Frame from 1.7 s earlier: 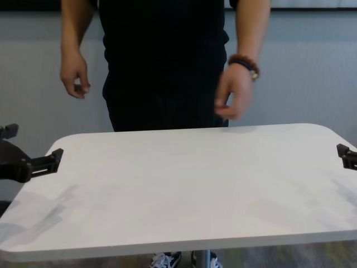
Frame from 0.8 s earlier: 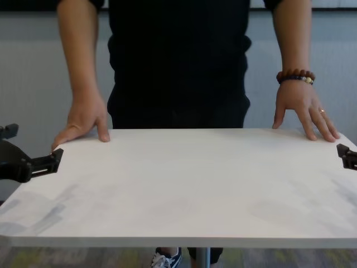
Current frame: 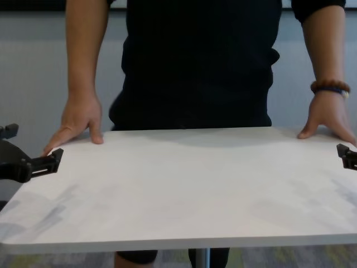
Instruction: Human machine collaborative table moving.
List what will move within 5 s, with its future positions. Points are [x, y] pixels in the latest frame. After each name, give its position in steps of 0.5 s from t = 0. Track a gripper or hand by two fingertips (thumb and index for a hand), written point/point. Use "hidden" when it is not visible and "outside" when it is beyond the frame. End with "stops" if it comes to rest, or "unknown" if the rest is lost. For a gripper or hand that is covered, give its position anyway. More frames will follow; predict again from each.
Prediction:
left gripper: [16, 127]/[60, 151] [16, 127]/[60, 151] [6, 120]/[48, 143] outside outside outside outside outside outside outside [34, 235]/[37, 267]
hand on the left: [98, 142]/[43, 156] [93, 143]/[42, 156] [74, 139]/[45, 150] [61, 137]/[50, 147] [62, 138]/[54, 146] [65, 138]/[56, 144] [71, 136]/[60, 142] [81, 132]/[68, 137] [79, 133]/[62, 141] [80, 133]/[59, 146] [81, 133]/[58, 146]

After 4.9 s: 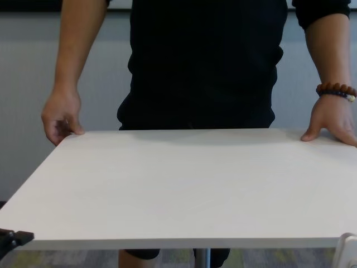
white pedestal table: [198, 186] [197, 186] [196, 186] [195, 186] [195, 186] [194, 187] [193, 187] [191, 187] stops
left gripper: [33, 236]/[36, 267] [37, 230]/[41, 267] [42, 223]/[46, 267] [46, 217]/[51, 267] [49, 214]/[54, 267] [52, 210]/[59, 267] [58, 207]/[64, 264] [65, 208]/[71, 266] [66, 209]/[72, 266] [68, 207]/[74, 263] [69, 209]/[75, 265]
right gripper: outside outside outside [356, 201]/[356, 256] [356, 198]/[356, 252] [351, 191]/[347, 245] [344, 188]/[339, 241] [340, 184]/[336, 236] [338, 185]/[333, 236] [334, 185]/[329, 236] [333, 184]/[328, 235]
hand on the left: [81, 133]/[59, 146] [79, 133]/[57, 147] [78, 134]/[55, 149] [76, 135]/[54, 150] [76, 135]/[54, 150] [74, 136]/[56, 146] [71, 136]/[51, 150] [68, 137]/[44, 158] [67, 137]/[43, 160] [66, 138]/[42, 162] [64, 139]/[40, 163]
hand on the right: [303, 140]/[356, 148] [302, 139]/[356, 148] [300, 138]/[356, 147] [299, 138]/[356, 147] [299, 138]/[356, 147] [298, 137]/[353, 145] [297, 136]/[352, 145] [293, 135]/[346, 140] [293, 136]/[341, 137] [291, 135]/[339, 137] [290, 135]/[338, 136]

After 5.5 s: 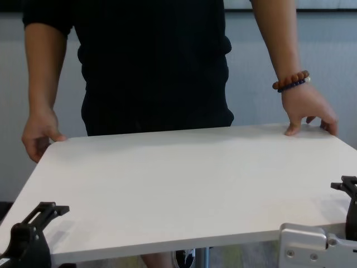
white pedestal table: [188, 187] [186, 185] [186, 185] [186, 185] [186, 185] [186, 185] [186, 185] [186, 185] [187, 184] [186, 178] [185, 171]
left gripper: [69, 209]/[75, 265] [68, 208]/[75, 265] [68, 209]/[75, 264] [69, 212]/[75, 261] [70, 219]/[74, 256] [71, 225]/[73, 251] [71, 227]/[73, 250] [71, 227]/[73, 250] [71, 225]/[73, 248] [69, 216]/[71, 239] [70, 203]/[72, 227]
right gripper: [331, 185]/[326, 236] [329, 181]/[324, 231] [329, 181]/[324, 230] [328, 182]/[324, 229] [327, 187]/[324, 224] [327, 193]/[325, 219] [327, 196]/[325, 218] [327, 196]/[325, 218] [327, 195]/[325, 217] [325, 191]/[323, 213] [323, 185]/[321, 206]
hand on the left: [63, 139]/[39, 163] [60, 141]/[38, 160] [60, 148]/[42, 155] [62, 149]/[42, 155] [62, 149]/[43, 155] [61, 148]/[43, 154] [57, 147]/[47, 151] [48, 146]/[58, 147] [60, 140]/[71, 145] [73, 135]/[85, 140] [73, 130]/[85, 134]
hand on the right: [287, 134]/[335, 135] [284, 132]/[331, 133] [284, 132]/[332, 133] [288, 133]/[333, 134] [302, 134]/[334, 135] [306, 135]/[335, 136] [326, 140]/[340, 141] [356, 150]/[348, 151] [356, 158]/[356, 158] [356, 160]/[356, 161] [356, 156]/[356, 158]

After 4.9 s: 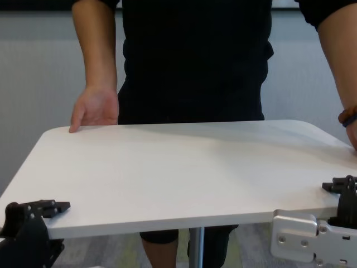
white pedestal table: [185, 172] [186, 167] [190, 162] [195, 155] [198, 150] [201, 146] [205, 146] [208, 145] [210, 144] stops
left gripper: [70, 205]/[71, 228] [72, 198]/[74, 221] [82, 190]/[83, 213] [93, 183]/[94, 204] [100, 175]/[100, 196] [107, 171]/[107, 192] [115, 170]/[115, 190] [120, 171]/[120, 190] [123, 168]/[124, 188] [126, 170]/[128, 189] [127, 172]/[128, 191]
right gripper: [322, 186]/[321, 207] [323, 181]/[321, 202] [324, 176]/[322, 197] [324, 168]/[323, 189] [322, 164]/[320, 184] [321, 161]/[319, 181] [321, 162]/[319, 182] [319, 162]/[317, 182] [317, 162]/[315, 181] [315, 163]/[313, 182] [311, 163]/[310, 182]
hand on the left: [73, 131]/[85, 135] [73, 127]/[86, 131] [76, 120]/[89, 125] [80, 116]/[92, 120] [84, 111]/[96, 116] [89, 107]/[101, 112] [96, 105]/[108, 110] [103, 103]/[114, 109] [110, 104]/[120, 109] [114, 106]/[123, 111] [114, 107]/[124, 111]
hand on the right: [356, 157]/[356, 159] [356, 152]/[356, 154] [356, 147]/[356, 149] [356, 142]/[356, 144] [356, 139]/[356, 141] [356, 137]/[356, 140] [356, 139]/[356, 141] [356, 139]/[356, 141] stops

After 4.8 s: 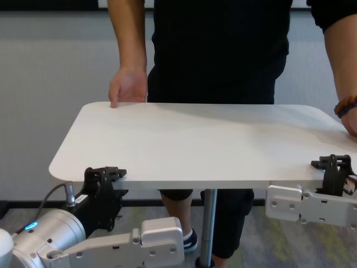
left gripper: [126, 172]/[128, 191] [128, 171]/[130, 190] [130, 171]/[131, 190] [130, 173]/[132, 191] [129, 173]/[130, 191] [128, 173]/[130, 190] [128, 172]/[130, 190] [128, 170]/[130, 190] [129, 167]/[132, 191] [128, 159]/[132, 197] [127, 155]/[132, 200]
right gripper: [311, 164]/[310, 183] [311, 163]/[310, 182] [311, 163]/[309, 182] [309, 164]/[307, 183] [307, 164]/[306, 183] [307, 164]/[305, 183] [307, 164]/[305, 183] [307, 164]/[305, 183] [307, 164]/[305, 186] [307, 163]/[305, 196] [307, 160]/[305, 201]
hand on the left: [114, 107]/[123, 111] [116, 107]/[125, 111] [117, 108]/[126, 112] [117, 109]/[126, 113] [116, 109]/[125, 113] [116, 108]/[125, 112] [117, 108]/[125, 112] [119, 109]/[126, 113] [121, 109]/[127, 113] stops

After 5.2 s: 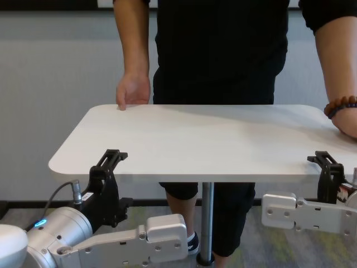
left gripper: [127, 155]/[132, 200] [127, 154]/[131, 199] [126, 154]/[129, 200] [115, 154]/[118, 201] [95, 153]/[99, 202] [83, 151]/[88, 202] [76, 145]/[81, 197] [67, 134]/[73, 190] [52, 102]/[64, 162] [51, 79]/[73, 144] [66, 84]/[94, 152]
right gripper: [307, 159]/[305, 201] [307, 159]/[304, 202] [302, 162]/[298, 206] [293, 166]/[293, 211] [284, 170]/[288, 218] [277, 175]/[284, 224] [273, 173]/[281, 224] [270, 167]/[278, 221] [267, 137]/[270, 195] [264, 96]/[259, 158] [257, 71]/[250, 137]
hand on the left: [122, 109]/[127, 113] [123, 109]/[127, 113] [125, 106]/[120, 113] [115, 106]/[105, 113] [110, 105]/[99, 112] [110, 105]/[99, 112] [111, 106]/[99, 113] [114, 107]/[102, 114] [111, 107]/[100, 114] [109, 107]/[97, 114] [112, 107]/[100, 114]
hand on the right: [356, 143]/[353, 145] [356, 143]/[355, 145] [332, 128]/[348, 133] [292, 112]/[324, 122] [267, 107]/[307, 118] [262, 108]/[303, 118] [258, 107]/[299, 117] [253, 107]/[294, 114] [256, 105]/[293, 113] [263, 103]/[289, 111] [262, 104]/[284, 110]

